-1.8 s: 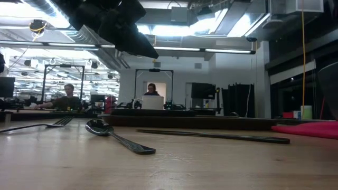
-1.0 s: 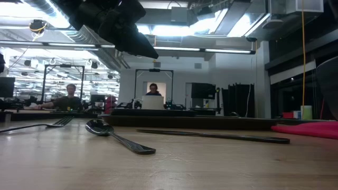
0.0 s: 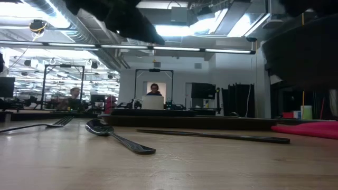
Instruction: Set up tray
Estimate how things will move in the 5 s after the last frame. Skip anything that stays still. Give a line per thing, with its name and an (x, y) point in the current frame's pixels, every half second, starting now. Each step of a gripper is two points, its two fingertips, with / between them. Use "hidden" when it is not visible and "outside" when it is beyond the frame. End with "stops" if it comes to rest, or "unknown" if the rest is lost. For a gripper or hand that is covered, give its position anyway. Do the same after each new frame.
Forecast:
dark bowl: (309, 54) (264, 59) (239, 60) (235, 63) (232, 64) (229, 66) (218, 69) (202, 70) (175, 70) (156, 76) (153, 92)
robot's left gripper: (165, 41)/(163, 41) (162, 18)/(157, 20) (188, 26)/(182, 30) (206, 35)/(199, 40) (206, 47)/(201, 52) (203, 52)/(199, 55) (191, 62)/(190, 62) (181, 58)/(181, 58) (154, 42)/(154, 42) (144, 69)/(144, 70) (145, 89)/(145, 89)
robot's right gripper: outside (271, 64)/(272, 64) (250, 67)/(250, 67) (244, 68)/(244, 69) (241, 68)/(241, 68) (237, 66)/(237, 67) (233, 62)/(235, 65) (216, 34)/(218, 38) (210, 38)/(211, 39) (203, 51)/(203, 52) (203, 55)/(203, 56)

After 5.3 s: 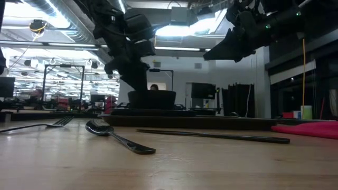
robot's left gripper: (147, 94)/(146, 94) (147, 94)/(147, 94) (150, 92)/(148, 93) (162, 69)/(161, 70) (163, 35)/(162, 35) (170, 30)/(170, 30) (172, 25)/(172, 25) (172, 22)/(172, 22) stops
robot's right gripper: (204, 57)/(204, 57) (204, 58)/(204, 58) (204, 58)/(204, 58) (204, 58)/(204, 58) (206, 51)/(206, 52) (233, 38)/(233, 39) (307, 50)/(306, 50) outside outside outside outside

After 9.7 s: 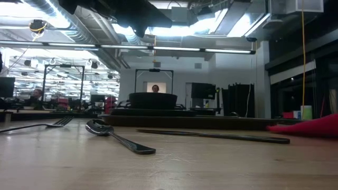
red cloth napkin: (314, 127) (297, 97) (282, 79) (249, 70) (237, 59) (230, 60) (224, 63) (220, 78) (221, 92) (225, 97) (227, 97)
robot's left gripper: (172, 24)/(172, 24) (172, 24)/(172, 24) (172, 24)/(172, 24) (172, 24)/(172, 24) (172, 24)/(172, 23) (171, 31)/(171, 30) (166, 43)/(166, 43) stops
robot's right gripper: outside outside (310, 18)/(311, 18) (267, 23)/(267, 23) (250, 19)/(250, 19) (243, 27)/(243, 26) (234, 33)/(234, 33) (224, 52)/(224, 51) (226, 69)/(226, 69) (229, 73)/(229, 73) (231, 66)/(231, 66)

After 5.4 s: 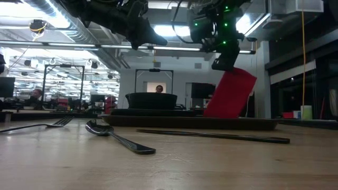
red cloth napkin: (230, 97) (225, 101) (224, 106) (225, 110) (226, 111) (228, 111) (227, 114) (225, 117) stops
robot's left gripper: (166, 43)/(166, 43) (165, 46)/(165, 46) (164, 48)/(164, 48) (164, 49)/(164, 49) (164, 49)/(164, 49) (163, 50)/(163, 50) (161, 48)/(161, 48) (156, 49)/(156, 49) (156, 49)/(156, 49) (142, 60)/(142, 60) (116, 68)/(116, 68)
robot's right gripper: (231, 71)/(231, 71) (224, 80)/(224, 80) (223, 94)/(224, 94) (222, 102)/(222, 101) (219, 104)/(221, 103) (218, 103)/(221, 104) (220, 104)/(222, 104) (215, 77)/(215, 77) (212, 72)/(213, 73) (207, 73)/(207, 73) (210, 79)/(210, 79)

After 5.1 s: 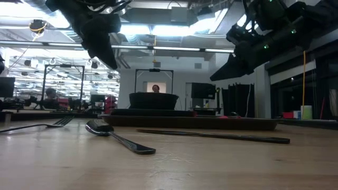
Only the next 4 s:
robot's left gripper: (116, 69)/(116, 68) (115, 68)/(115, 68) (94, 77)/(94, 73) (86, 89)/(86, 83) (73, 108)/(70, 103) (69, 118)/(63, 113) (69, 124)/(62, 119) (69, 125)/(61, 118) (68, 125)/(59, 118)
robot's right gripper: (210, 79)/(210, 79) (209, 77)/(209, 77) (207, 74)/(208, 74) (206, 70)/(206, 70) stops

